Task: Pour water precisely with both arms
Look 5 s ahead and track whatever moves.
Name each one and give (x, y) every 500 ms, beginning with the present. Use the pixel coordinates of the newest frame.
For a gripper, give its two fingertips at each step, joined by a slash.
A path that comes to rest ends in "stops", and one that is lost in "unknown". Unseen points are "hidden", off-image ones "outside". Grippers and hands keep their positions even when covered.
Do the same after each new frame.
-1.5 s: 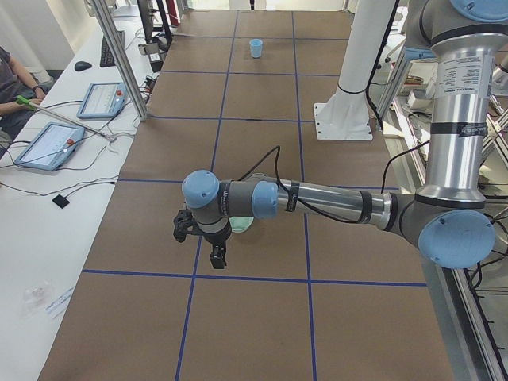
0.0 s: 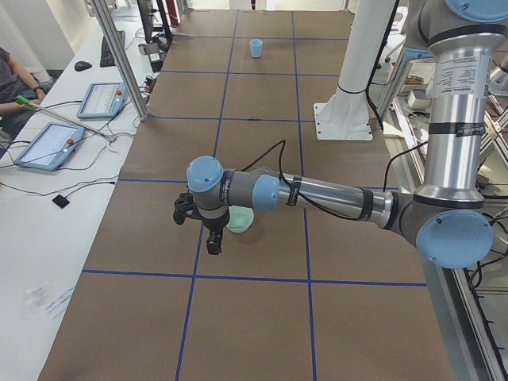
light green bowl: (239, 219) (239, 219) (239, 219) (239, 219) (239, 219) hidden hidden hidden hidden (255, 110) (255, 111)
robot's left gripper: (218, 251)/(224, 225) (219, 247)/(226, 223) (228, 237)/(233, 215) (230, 240)/(234, 219) (233, 240)/(237, 222) (236, 226)/(236, 225) (229, 185)/(229, 185) (243, 144)/(243, 143) (253, 121)/(253, 121) (255, 118)/(255, 117) (257, 120)/(257, 119)

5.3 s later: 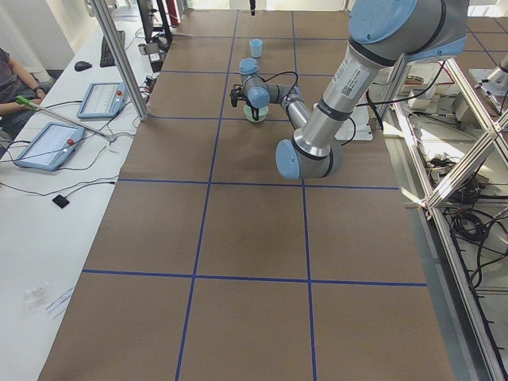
robot's left gripper: (257, 121)/(257, 120) (256, 122)/(256, 121) (255, 125)/(255, 117) (253, 115)/(253, 100) (252, 112)/(252, 96) (247, 114)/(247, 99) stops
robot's right gripper: (253, 14)/(252, 9) (253, 14)/(252, 9) (253, 16)/(252, 10) (255, 19)/(251, 13) (261, 24)/(254, 20) (262, 30)/(254, 25) (262, 38)/(254, 33) (265, 42)/(256, 37) (265, 44)/(257, 40) (265, 47)/(257, 42) (264, 50)/(256, 44)

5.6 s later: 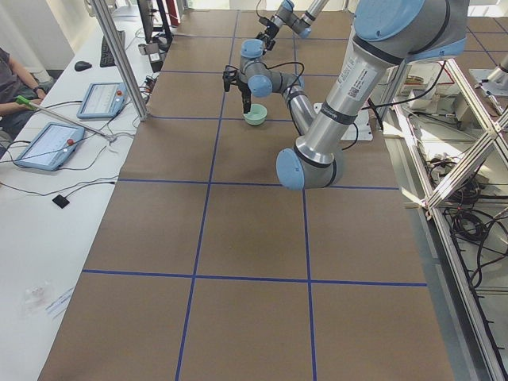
light blue cup: (256, 48) (256, 48) (256, 48) (256, 48) (254, 47) (252, 46) (251, 47) (252, 65) (254, 82) (261, 90) (263, 93)
robot's left gripper: (245, 113)/(244, 98) (245, 113)/(243, 98) (244, 114)/(243, 99) (244, 114)/(243, 98) (244, 114)/(242, 98) (243, 113)/(241, 98) (238, 112)/(237, 97) (223, 126)/(224, 110) (205, 151)/(209, 136) (199, 159)/(203, 143) (199, 164)/(203, 148)
robot's right gripper: (262, 53)/(254, 48) (260, 52)/(253, 47) (258, 51)/(251, 45) (258, 51)/(251, 45) (258, 52)/(252, 46) (255, 52)/(250, 47) (249, 55)/(243, 50) (246, 61)/(239, 57) (255, 87)/(248, 82) (265, 96)/(258, 90) (270, 101)/(262, 94)

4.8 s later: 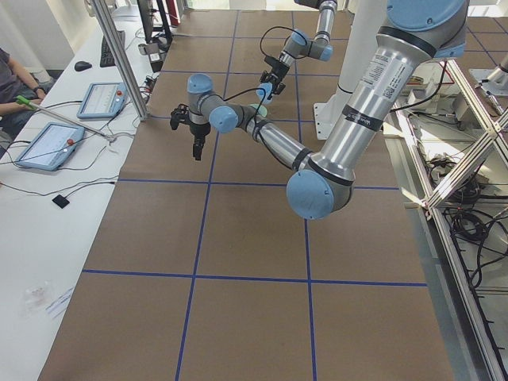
light blue cup: (264, 93) (262, 93) (260, 92) (258, 93) (257, 94) (257, 94) (256, 93) (254, 91) (253, 89) (253, 87) (253, 85)
robot's left gripper: (198, 160)/(203, 144) (199, 167)/(203, 151) stops
robot's right gripper: (268, 99)/(260, 93) (270, 102)/(261, 95) (267, 100)/(258, 93) (265, 101)/(257, 93) (265, 101)/(256, 92) (265, 99)/(256, 91) (263, 98)/(254, 90) (262, 96)/(252, 88) stops

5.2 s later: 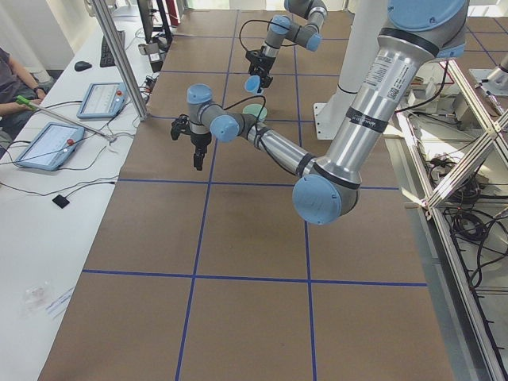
light blue cup: (253, 84) (253, 67) (253, 50) (254, 44) (256, 40) (254, 43) (251, 46) (249, 48) stops
robot's right gripper: (259, 92)/(251, 84) (253, 74)/(246, 69) (253, 53)/(248, 49) (257, 45)/(252, 42) (259, 42)/(253, 39) (254, 44)/(249, 41) (251, 48)/(245, 44) (252, 52)/(245, 48) (252, 53)/(246, 49) (255, 52)/(247, 47) (260, 49)/(251, 43)

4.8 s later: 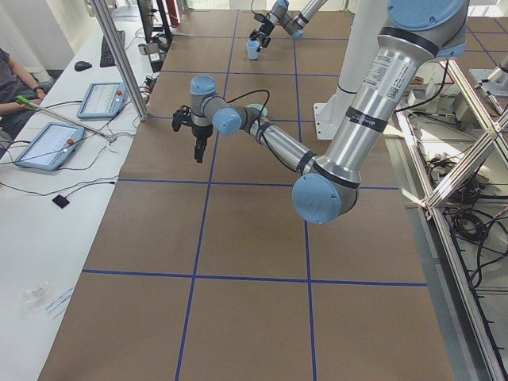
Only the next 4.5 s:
light green bowl: (255, 114) hidden hidden hidden (255, 114) (255, 114) (255, 114) (256, 114) (247, 112) (234, 109)
robot's left gripper: (200, 162)/(204, 146) (200, 162)/(204, 146) (201, 160)/(205, 143) (216, 145)/(217, 129) (245, 125)/(245, 111) (253, 127)/(253, 114) (253, 129)/(253, 118) (257, 125)/(257, 120) (254, 118)/(254, 118) (235, 120)/(235, 120)
robot's right gripper: (257, 51)/(249, 45) (265, 45)/(256, 40) (273, 39)/(265, 34) (264, 32)/(258, 27) (248, 23)/(244, 19) (238, 17)/(234, 12) (234, 13)/(230, 8) (235, 13)/(231, 7) (234, 12)/(230, 7) (230, 13)/(227, 7)

